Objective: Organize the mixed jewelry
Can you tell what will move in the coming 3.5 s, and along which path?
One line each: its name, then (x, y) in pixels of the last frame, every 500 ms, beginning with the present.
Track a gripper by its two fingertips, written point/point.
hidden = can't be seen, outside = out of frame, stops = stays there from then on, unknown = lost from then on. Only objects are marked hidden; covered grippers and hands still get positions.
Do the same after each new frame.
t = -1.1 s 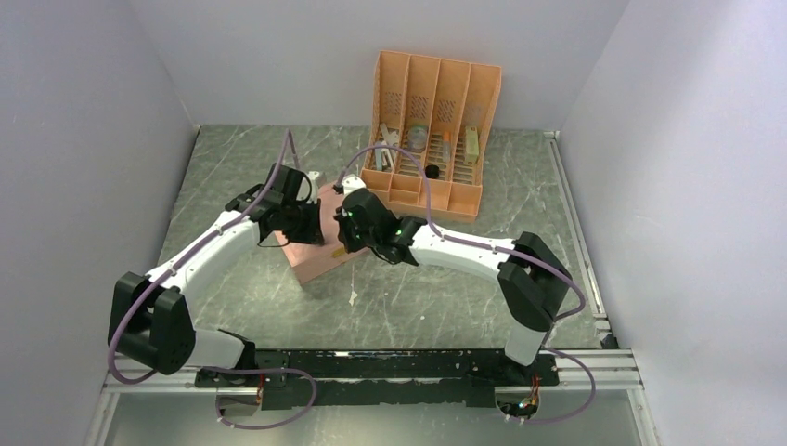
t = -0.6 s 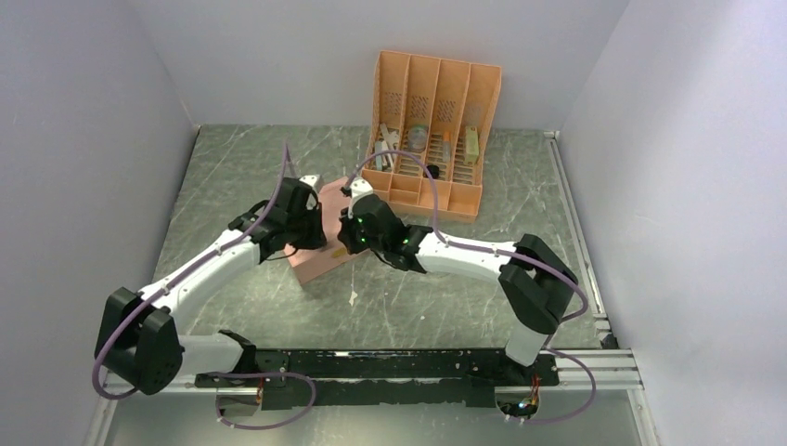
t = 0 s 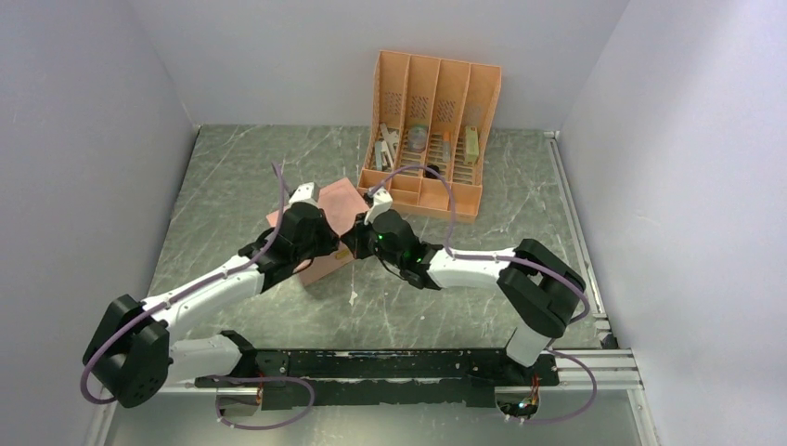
robot's left gripper: (337, 244)/(337, 244) (339, 242)/(339, 242) (339, 243)/(339, 243) (335, 264)/(335, 264) (339, 236)/(341, 236) (299, 206)/(334, 205) (282, 209)/(317, 207) (276, 225)/(307, 230)
robot's right gripper: (344, 241)/(344, 241) (346, 242)/(346, 242) (345, 241)/(345, 241) (358, 251)/(358, 251) (356, 235)/(358, 234) (383, 206)/(412, 204) (432, 211)/(466, 215) (464, 229)/(496, 236)

